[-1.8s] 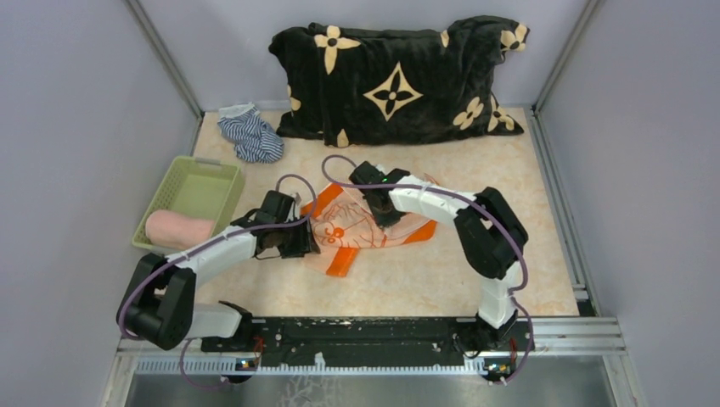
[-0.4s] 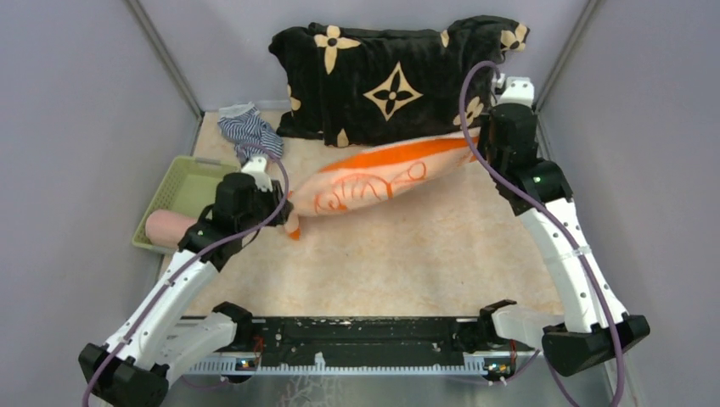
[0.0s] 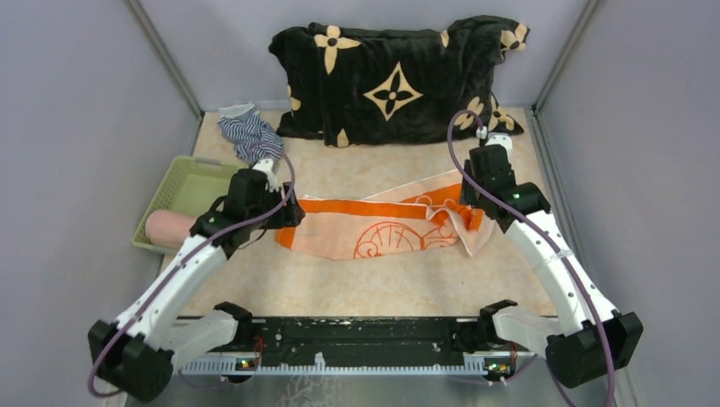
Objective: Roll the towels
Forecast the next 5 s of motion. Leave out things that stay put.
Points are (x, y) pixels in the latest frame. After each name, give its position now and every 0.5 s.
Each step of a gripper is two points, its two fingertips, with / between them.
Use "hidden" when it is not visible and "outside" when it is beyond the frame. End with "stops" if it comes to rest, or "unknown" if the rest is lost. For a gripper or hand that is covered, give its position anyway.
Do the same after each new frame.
orange Doraemon towel: (388, 221) (390, 221) (390, 221) (391, 221) (388, 218) (384, 215) (382, 199) (379, 179) (376, 158) (377, 187) (379, 215)
robot's left gripper: (281, 214)/(302, 213) (267, 208)/(283, 203) (282, 199)/(291, 196) (290, 202)/(292, 201) (277, 186)/(277, 186) (270, 180)/(270, 180) (271, 181)/(271, 181) (252, 137)/(252, 137) (229, 111)/(229, 111) (243, 212)/(243, 212) (237, 181)/(237, 181)
robot's right gripper: (469, 193)/(488, 195) (458, 210)/(476, 213) (451, 211)/(469, 214) (454, 214)/(473, 218) (485, 238)/(501, 250) (479, 259)/(488, 268) (478, 265)/(482, 270) (498, 191)/(499, 191) (533, 142)/(534, 143) (520, 238)/(520, 239) (520, 195)/(521, 196)

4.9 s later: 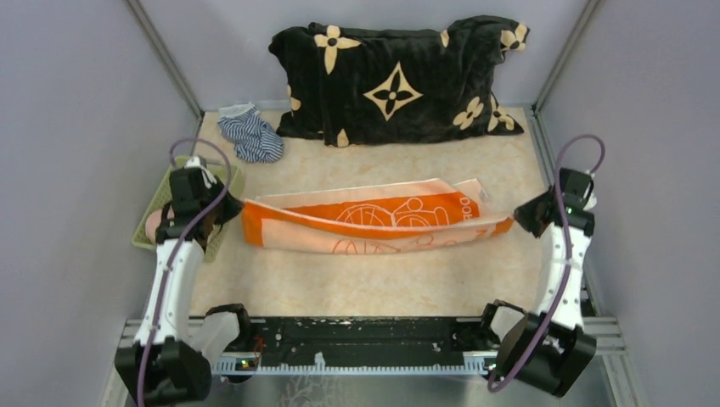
orange Doraemon towel: (378, 219) (384, 191) (389, 169) (389, 218) (390, 210) (390, 200) (389, 195) (388, 194) (387, 196) (386, 201) (385, 203)
robot's left gripper: (240, 203)/(240, 203) (223, 84)/(223, 84) (251, 183)/(251, 183) (259, 238)/(259, 238) (256, 210)/(256, 210) (265, 171)/(265, 171) (268, 174)/(269, 173) (259, 169)/(272, 163) (285, 206)/(296, 203) (279, 229)/(293, 224) (266, 210)/(284, 206)
robot's right gripper: (518, 217)/(518, 217) (560, 75)/(560, 75) (517, 189)/(517, 190) (521, 247)/(521, 248) (523, 219)/(523, 220) (516, 177)/(517, 178) (504, 171)/(506, 173) (509, 163)/(518, 173) (484, 210)/(493, 219) (503, 214)/(512, 225) (499, 174)/(512, 179)

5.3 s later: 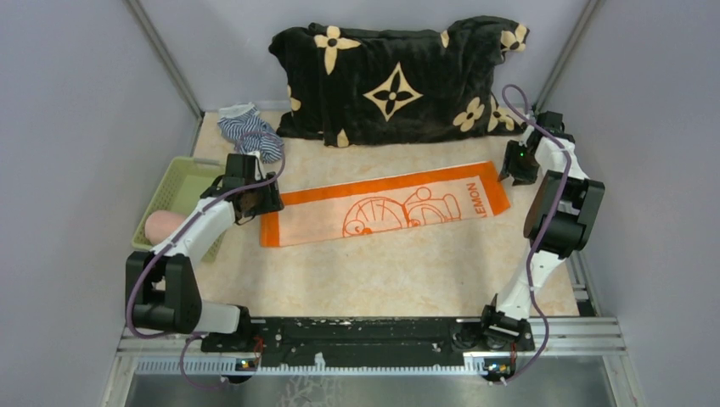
orange Doraemon towel: (385, 203) (385, 203) (385, 203) (388, 203) (428, 204) (406, 206) (381, 209) (372, 210) (366, 209) stops
robot's left gripper: (264, 209)/(282, 205) (265, 212)/(284, 209) (265, 212)/(284, 208) (266, 212)/(284, 208) (277, 215)/(294, 210) (290, 220)/(305, 214) (301, 223)/(310, 219) (307, 224)/(309, 222) (307, 224)/(310, 223) (307, 225)/(310, 223) (284, 220)/(296, 215)
robot's right gripper: (499, 180)/(512, 184) (492, 190)/(504, 192) (492, 193)/(500, 193) (501, 194)/(502, 194) (523, 174)/(523, 174) (425, 186)/(425, 186) (358, 194)/(359, 194) (329, 195)/(330, 196) (322, 207)/(322, 207) (307, 210)/(317, 212) (335, 193)/(354, 195)

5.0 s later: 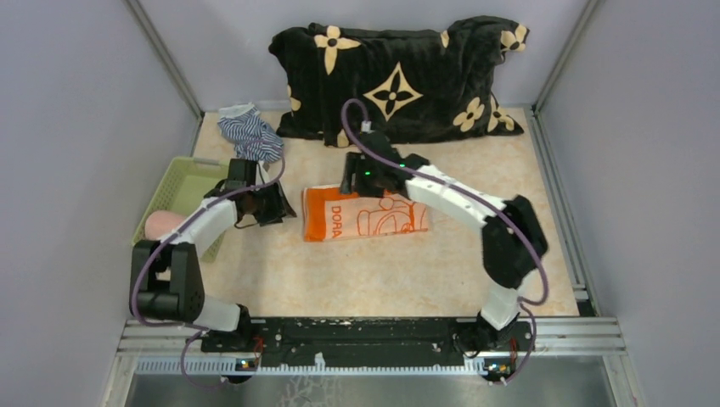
orange Doraemon towel: (366, 209) (365, 209) (364, 210) (357, 219) (345, 229) (342, 231) (346, 227) (360, 220) stops
robot's left gripper: (284, 219)/(296, 215) (322, 210)/(332, 207) (309, 227)/(319, 222) (306, 224)/(318, 219) (306, 192)/(322, 189) (292, 203)/(310, 198) (309, 211)/(322, 208) (350, 183)/(364, 185) (302, 210)/(320, 205) (294, 264)/(309, 252) (298, 261)/(312, 249)
robot's right gripper: (341, 191)/(359, 193) (407, 200)/(421, 206) (407, 214)/(419, 219) (396, 186)/(406, 188) (373, 276)/(385, 272) (375, 244)/(394, 238) (381, 252)/(400, 245) (370, 271)/(386, 256) (354, 281)/(363, 262) (361, 286)/(368, 271) (357, 279)/(365, 262)

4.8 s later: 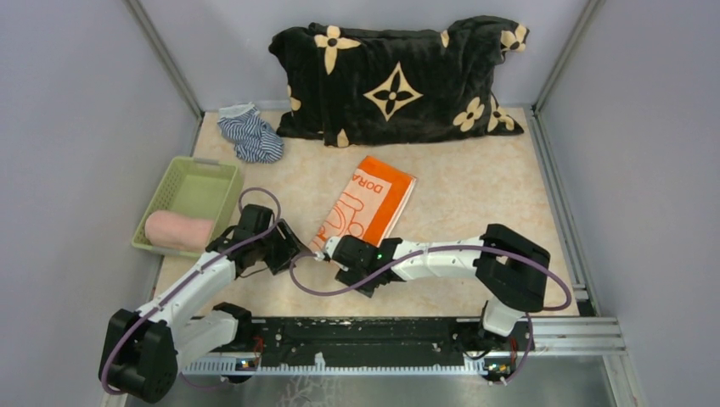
robot's left gripper: (296, 264)/(310, 251) (302, 260)/(316, 247) (309, 265)/(322, 252) (318, 268)/(329, 254) (316, 265)/(323, 256) (314, 255)/(315, 254) (299, 247)/(316, 234) (302, 266)/(320, 255) (315, 258)/(329, 249) (321, 250)/(332, 243) (324, 248)/(335, 240)
robot's right gripper: (363, 286)/(371, 269) (351, 279)/(358, 263) (354, 276)/(357, 271) (356, 276)/(357, 275) (357, 280)/(357, 279) (355, 276)/(355, 276) (360, 274)/(361, 274) (364, 270)/(364, 270) (364, 270)/(364, 270) (365, 252)/(373, 248) (351, 267)/(358, 257)

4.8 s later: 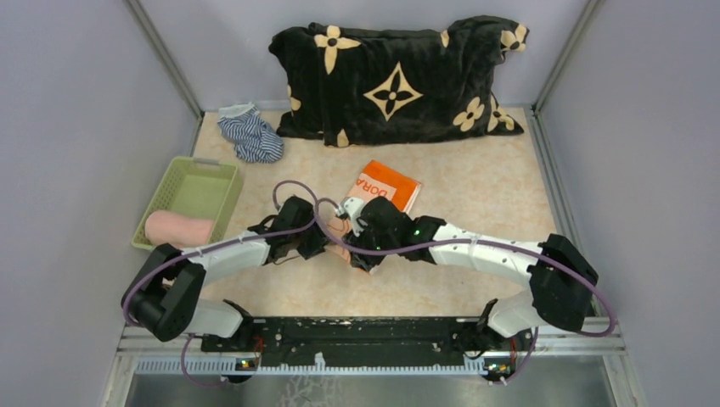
orange Doraemon towel: (372, 216) (373, 213) (373, 211) (373, 214) (364, 227) (365, 227) (366, 226) (366, 225) (366, 223) (362, 227) (347, 239)
robot's left gripper: (323, 248)/(334, 241) (324, 248)/(334, 240) (324, 245)/(335, 236) (322, 244)/(331, 237) (296, 250)/(314, 239) (306, 256)/(323, 244) (315, 253)/(327, 244) (318, 248)/(331, 238) (318, 247)/(331, 237) (317, 245)/(332, 234) (293, 248)/(312, 235)
robot's right gripper: (352, 262)/(360, 253) (354, 268)/(361, 257) (355, 262)/(363, 250) (357, 259)/(359, 257) (347, 266)/(349, 265) (355, 265)/(356, 265) (356, 260)/(360, 261) (347, 267)/(356, 256) (354, 268)/(362, 254) (358, 259)/(360, 255) (342, 276)/(344, 274)

